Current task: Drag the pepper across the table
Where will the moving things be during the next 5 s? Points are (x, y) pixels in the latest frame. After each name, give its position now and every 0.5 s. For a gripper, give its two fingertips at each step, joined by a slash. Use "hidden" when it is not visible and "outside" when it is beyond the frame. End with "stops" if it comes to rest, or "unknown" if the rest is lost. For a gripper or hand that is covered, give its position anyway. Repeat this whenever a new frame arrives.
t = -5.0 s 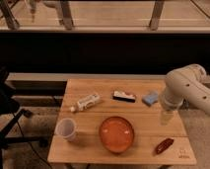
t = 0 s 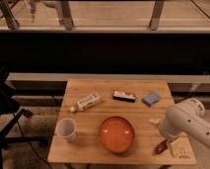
robot's right gripper: (172, 150)/(149, 122) (173, 151)/(148, 124) (173, 151)/(147, 126) (173, 152)/(146, 129) (173, 153)/(145, 131) (174, 154)/(145, 133) (173, 155)/(145, 135) (173, 156)/(145, 137) (173, 156)/(144, 138) (173, 156)/(144, 139) (174, 156)/(145, 140)

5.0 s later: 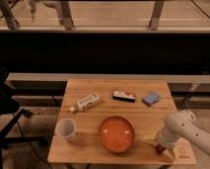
red pepper: (164, 146) (165, 145) (166, 144) (167, 143) (168, 142) (168, 141) (169, 140) (170, 140) (171, 139) (172, 138) (173, 137)
robot's right gripper: (174, 156)/(145, 140) (172, 156)/(146, 142) (165, 153)/(152, 146) (161, 149)/(159, 148) (163, 147)/(161, 146) (164, 146)/(163, 145) (166, 145)/(164, 144) (167, 143)/(165, 143) (167, 142)/(165, 141) stops

